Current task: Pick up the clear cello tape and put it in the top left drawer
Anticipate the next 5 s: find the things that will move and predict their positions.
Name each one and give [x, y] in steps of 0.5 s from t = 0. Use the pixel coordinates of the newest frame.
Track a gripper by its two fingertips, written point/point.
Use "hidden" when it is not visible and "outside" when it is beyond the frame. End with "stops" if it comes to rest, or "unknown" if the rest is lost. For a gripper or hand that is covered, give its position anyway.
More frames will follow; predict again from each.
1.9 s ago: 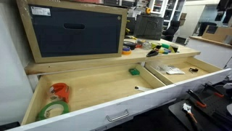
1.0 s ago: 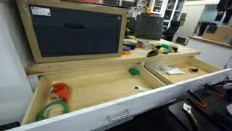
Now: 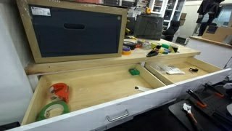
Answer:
gripper: [206, 26]/[198, 23] [197, 27]/[188, 25] [186, 30]/[176, 27] [172, 31]/[163, 28] [165, 32]/[155, 29] [162, 32]/[153, 29] [160, 33]/[151, 30] [157, 37]/[148, 34] [156, 38]/[147, 36] [156, 42]/[148, 41] [157, 43]/[148, 43]

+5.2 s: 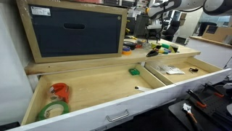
gripper: [157, 43]/[148, 43] [157, 43]/[148, 43] [154, 42]/[146, 42] [152, 42]/[144, 42] [155, 40]/[148, 41] [156, 40]/[150, 41] [157, 40]/[149, 41] [157, 42]/[148, 40] [156, 45]/[147, 43] [157, 47]/[148, 46] [156, 48]/[150, 47]

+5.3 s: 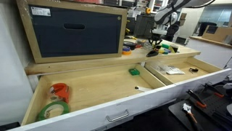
clear tape roll: [148, 46] [149, 46] [150, 42] [152, 35] [153, 37] [153, 40] [153, 45] [150, 47] [144, 47] [143, 47] [141, 50]
gripper: [155, 48]/[151, 47] [154, 48]/[153, 48] [155, 44]/[154, 44] [158, 36]/[157, 36] [159, 36]/[158, 35] [159, 41]/[157, 41] [159, 45]/[157, 45] [155, 47]/[154, 47] [150, 47]/[148, 47] [149, 47]/[147, 47] [148, 49]/[147, 50]

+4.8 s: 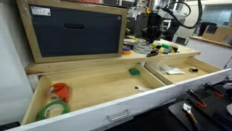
clear tape roll: [143, 47] [138, 53] [126, 61] [115, 62] [111, 53] [111, 54] [107, 61] [101, 74] [97, 87] [96, 97] [91, 96]
gripper: [149, 47]/[147, 47] [145, 53]/[143, 53] [133, 59]/[131, 59] [122, 60]/[120, 61] [118, 52]/[116, 52] [117, 52]/[116, 52] [115, 58]/[113, 59] [103, 71]/[102, 72] [104, 82]/[102, 83] [101, 90]/[100, 92] [97, 88]/[95, 90]

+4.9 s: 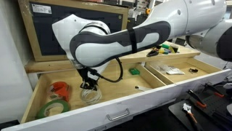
clear tape roll: [91, 95] [91, 99] [87, 101] stops
gripper: [96, 87]/[95, 89] [96, 91]/[95, 93] [93, 93]/[91, 97] [98, 84]/[91, 94] [110, 68]/[103, 76] [115, 66]/[108, 74] [108, 57]/[100, 65] [105, 33]/[96, 37] [109, 10]/[99, 8] outside outside

